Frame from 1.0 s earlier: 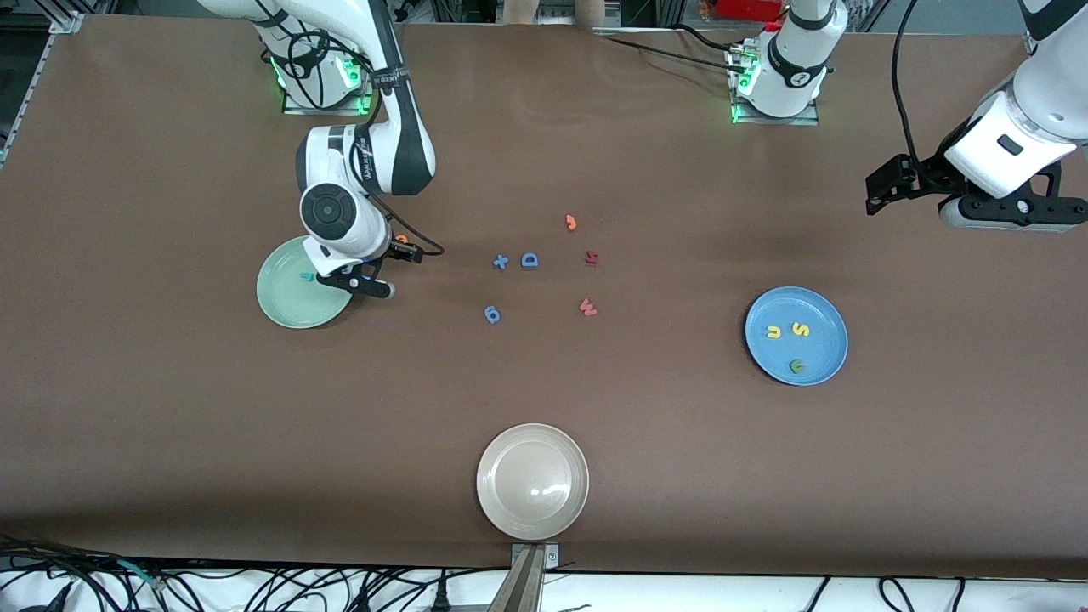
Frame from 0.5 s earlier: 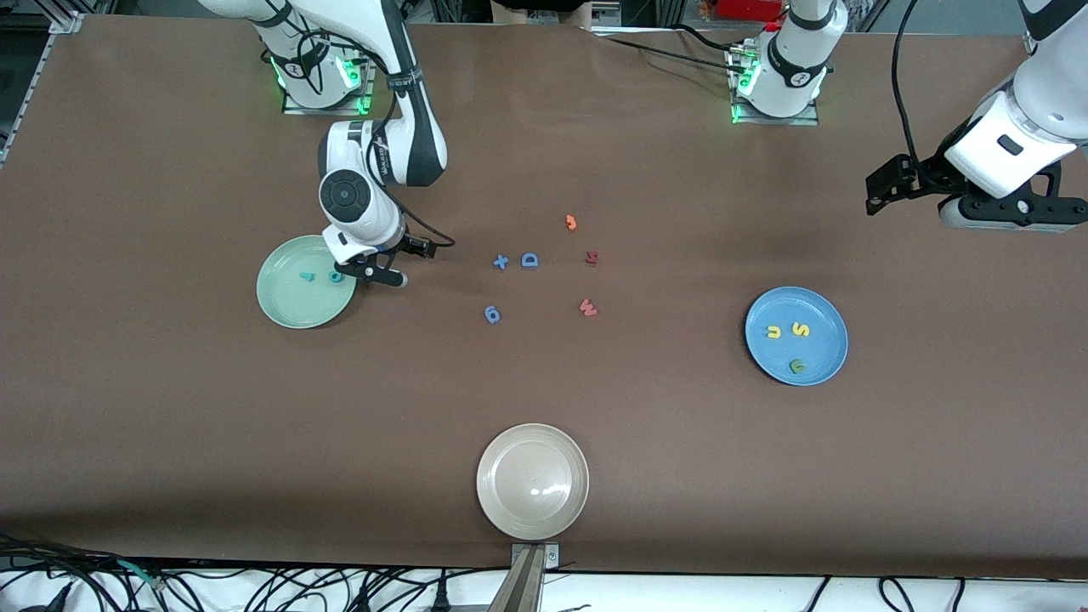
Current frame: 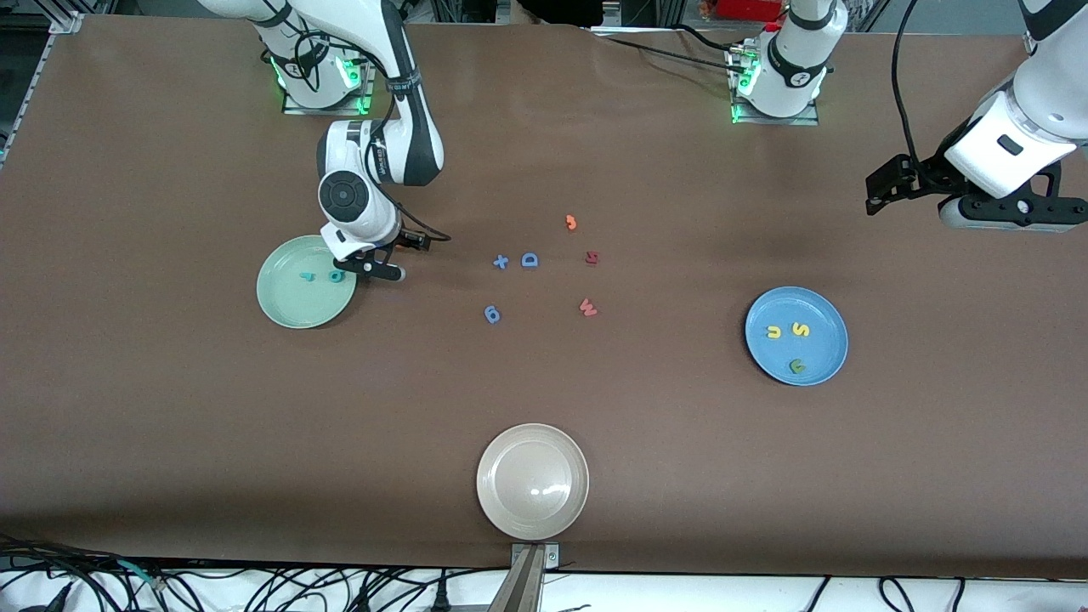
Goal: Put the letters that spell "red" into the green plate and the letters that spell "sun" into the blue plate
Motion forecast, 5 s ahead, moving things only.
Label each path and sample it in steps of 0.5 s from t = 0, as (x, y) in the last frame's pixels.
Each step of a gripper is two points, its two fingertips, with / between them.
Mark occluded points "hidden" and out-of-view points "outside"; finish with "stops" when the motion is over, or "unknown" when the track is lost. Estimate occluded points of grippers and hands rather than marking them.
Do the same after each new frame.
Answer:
robot's right gripper: (380, 237)/(418, 245) (389, 239)/(423, 246) (393, 241)/(421, 246) (396, 242)/(409, 245) (392, 243)/(406, 246) (344, 252)/(358, 255) (266, 265)/(281, 267) (273, 270)/(288, 271) (260, 273)/(289, 276) (250, 288)/(295, 291) (249, 292)/(294, 295)

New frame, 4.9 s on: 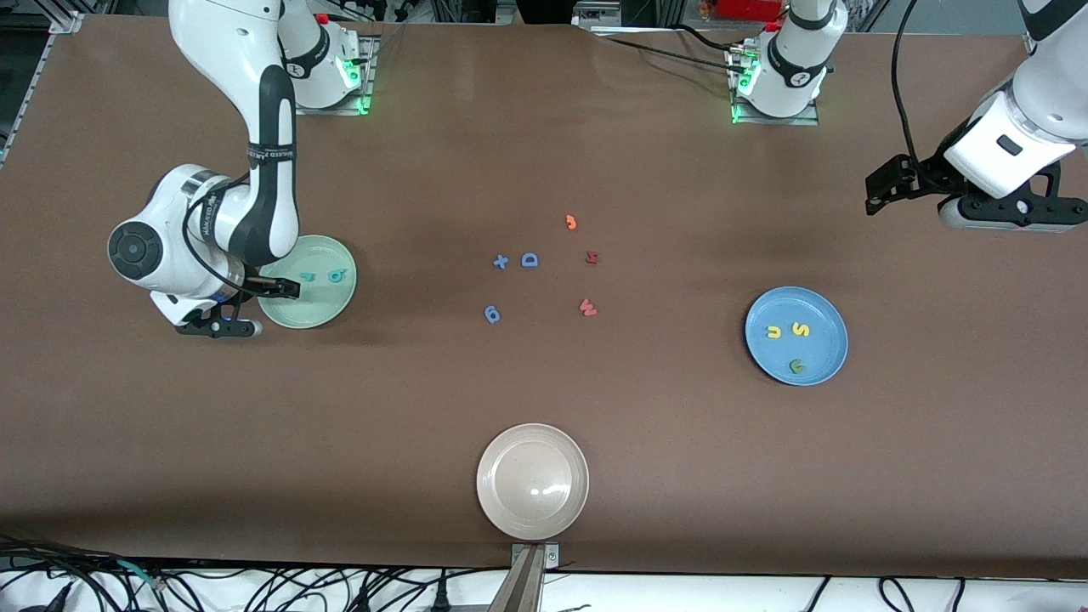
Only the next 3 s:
robot's right gripper: (249, 292)/(294, 294) (245, 303)/(292, 304) (229, 307)/(279, 308) (215, 296)/(268, 301) (159, 278)/(221, 282) (137, 278)/(198, 282) (138, 268)/(200, 272)

